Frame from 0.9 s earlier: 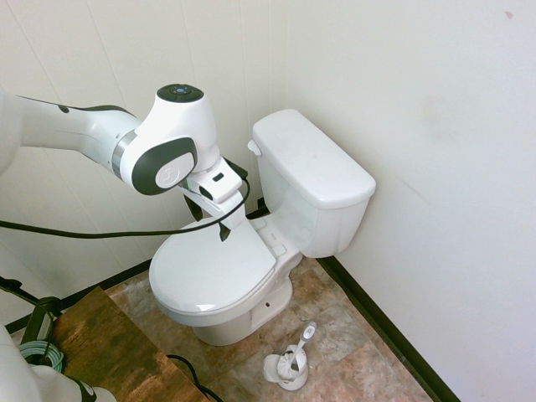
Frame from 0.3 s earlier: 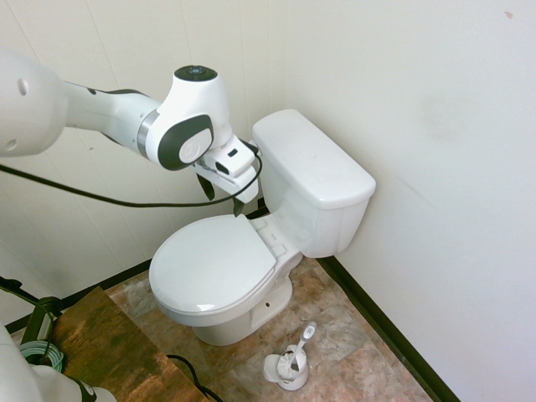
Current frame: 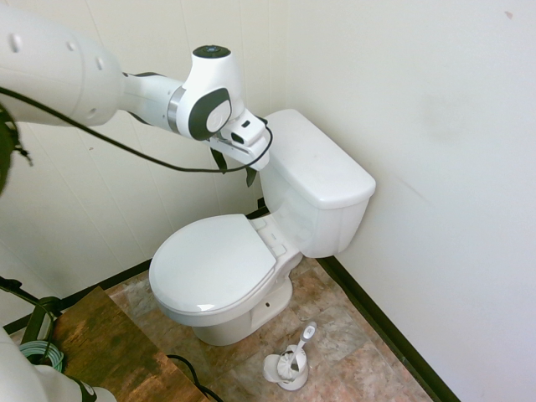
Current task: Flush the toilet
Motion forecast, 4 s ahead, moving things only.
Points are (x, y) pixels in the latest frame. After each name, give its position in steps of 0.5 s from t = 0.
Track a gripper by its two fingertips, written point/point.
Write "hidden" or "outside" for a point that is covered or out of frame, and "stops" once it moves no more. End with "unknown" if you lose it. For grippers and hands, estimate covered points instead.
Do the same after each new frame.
robot gripper: (224, 173)/(249, 187) (224, 146)/(247, 157) (228, 138)/(249, 146) (238, 137)/(251, 142) (248, 138)/(252, 139) (250, 143)/(252, 144) (249, 149)/(251, 149) (249, 147)/(251, 148) (250, 140)/(252, 141)

